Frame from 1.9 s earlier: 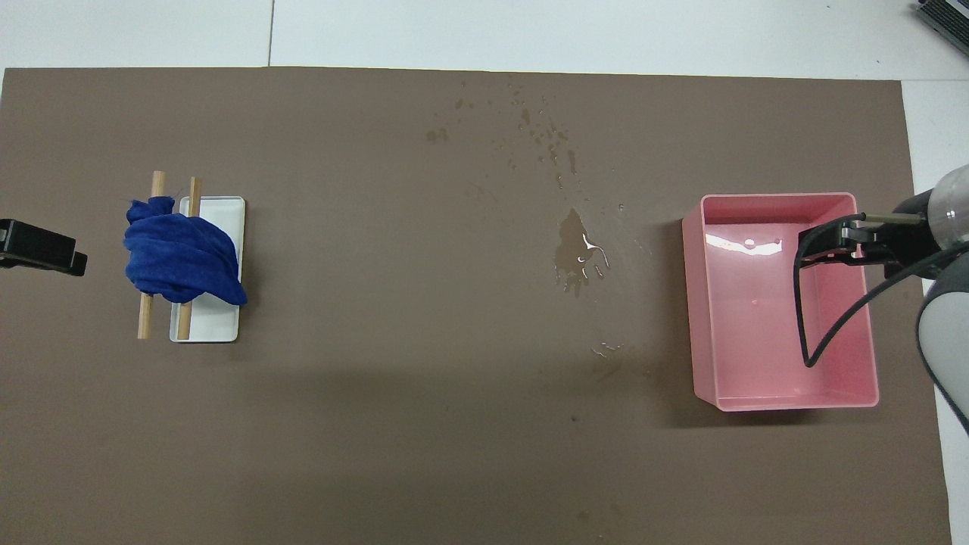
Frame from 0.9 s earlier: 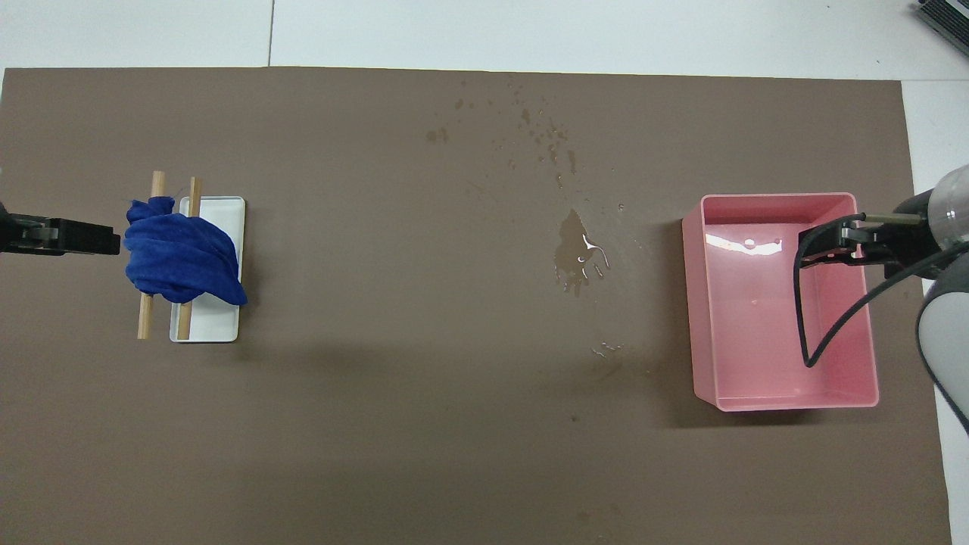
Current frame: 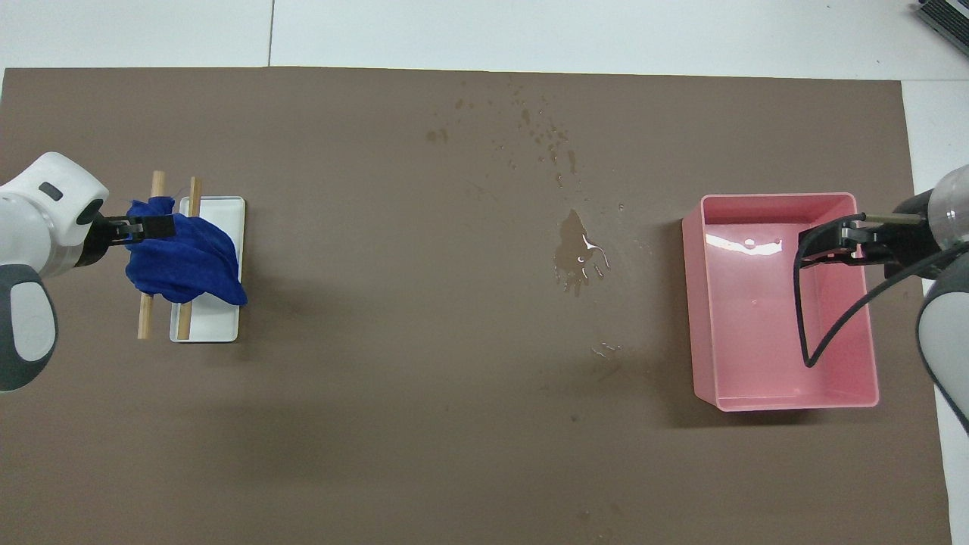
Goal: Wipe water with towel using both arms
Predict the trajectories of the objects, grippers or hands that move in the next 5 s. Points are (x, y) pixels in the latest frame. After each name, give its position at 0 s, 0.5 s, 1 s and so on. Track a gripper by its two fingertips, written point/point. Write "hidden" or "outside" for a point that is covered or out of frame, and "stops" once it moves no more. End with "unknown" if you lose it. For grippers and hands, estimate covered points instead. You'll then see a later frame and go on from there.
blue towel: (182, 256) (182, 256) (183, 256) (180, 253) (165, 252) (198, 255) (258, 212) (285, 174) (299, 160) (311, 163) (325, 167)
robot's left gripper: (169, 224)/(105, 230) (171, 226)/(120, 235) (164, 229)/(130, 236) (147, 230)/(138, 232) (131, 233)/(121, 236) (163, 228)/(156, 236) (225, 200)/(224, 212) (240, 150)/(244, 160) (249, 147)/(253, 156) (264, 149)/(269, 158) (281, 153)/(286, 162)
robot's right gripper: (885, 269)/(803, 260) (885, 269)/(803, 260) (885, 269)/(803, 260) (885, 269)/(803, 260) (885, 269)/(803, 260) (885, 269)/(803, 260) (885, 269)/(803, 260) (885, 269)/(803, 260) (885, 269)/(803, 260) (844, 278)/(770, 253) (678, 281)/(635, 212)

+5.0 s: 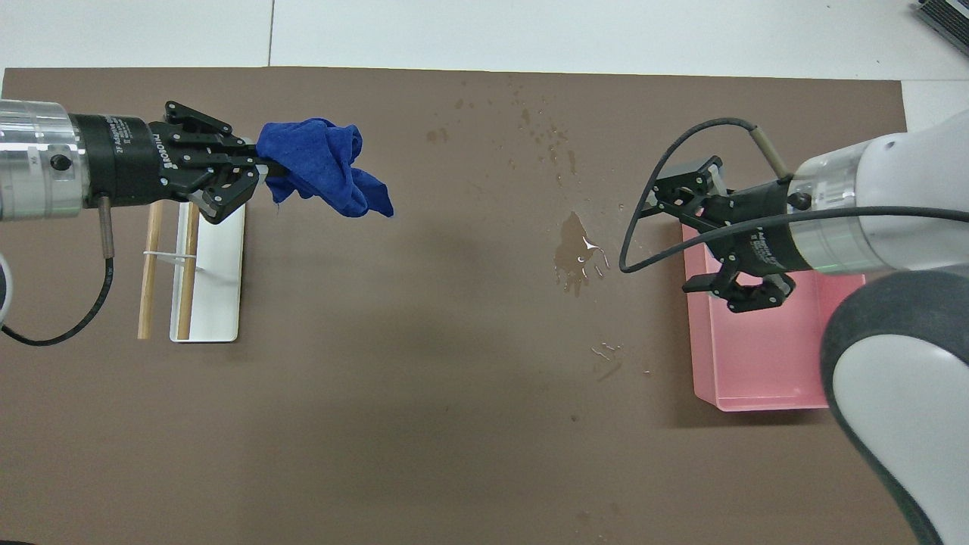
blue towel: (322, 167) (388, 188) (441, 221) (439, 224) (451, 210) (511, 186) (554, 190) (571, 221) (575, 255) (579, 289) (597, 307)
robot's left gripper: (279, 153)/(284, 162) (350, 177)/(354, 187) (428, 200)/(432, 211) (428, 201)/(432, 213) (415, 183)/(429, 223) (333, 125)/(360, 212) (287, 135)/(263, 212) (232, 233)/(158, 253) (143, 271)/(55, 263) (149, 256)/(65, 251) (141, 257)/(57, 252)
robot's right gripper: (685, 282)/(640, 214) (547, 221)/(532, 136) (443, 228)/(432, 146) (435, 226)/(428, 184) (449, 199)/(447, 183) (515, 174)/(512, 160) (551, 168)/(546, 158) (568, 228)/(562, 221) (567, 268)/(560, 261) (576, 313)/(569, 306) (596, 337)/(588, 330)

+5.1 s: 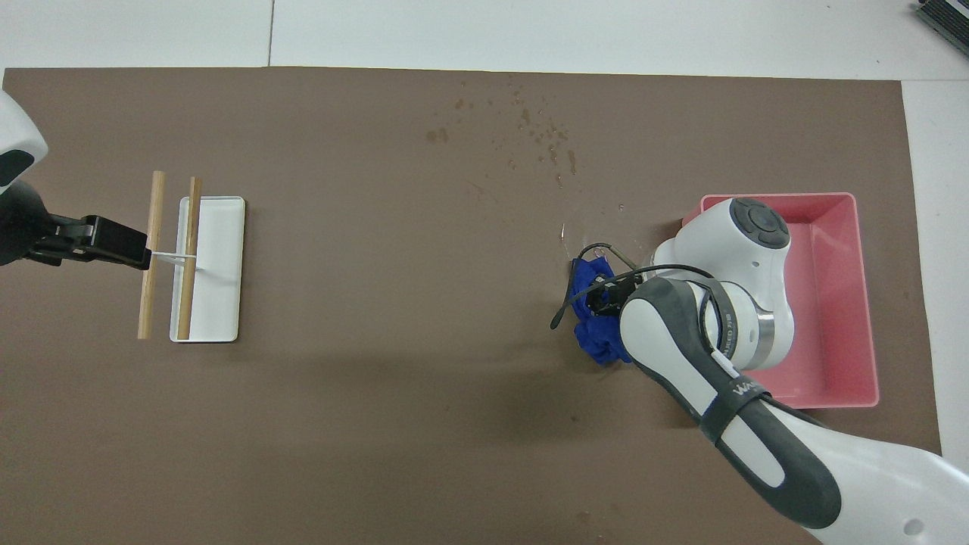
blue towel: (601, 310) (636, 292) (720, 296) (777, 300) (768, 305) (743, 319) stops
robot's right gripper: (600, 333)/(593, 326) (630, 297)/(623, 289) (696, 311)/(687, 302) (796, 306)/(785, 300) (770, 314)/(755, 309) (810, 294)/(751, 280) (893, 251)/(814, 238) (878, 241)/(793, 235) (885, 241)/(799, 233) (902, 251)/(814, 243) (904, 270)/(818, 260)

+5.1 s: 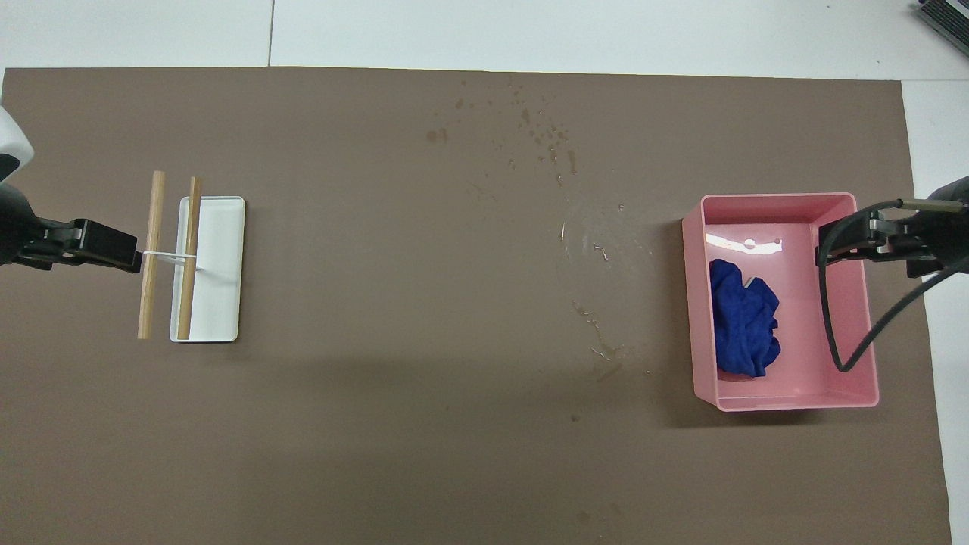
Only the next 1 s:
robot's right gripper: (909, 267)/(822, 257) (917, 265)/(830, 255) (929, 268)/(840, 257)

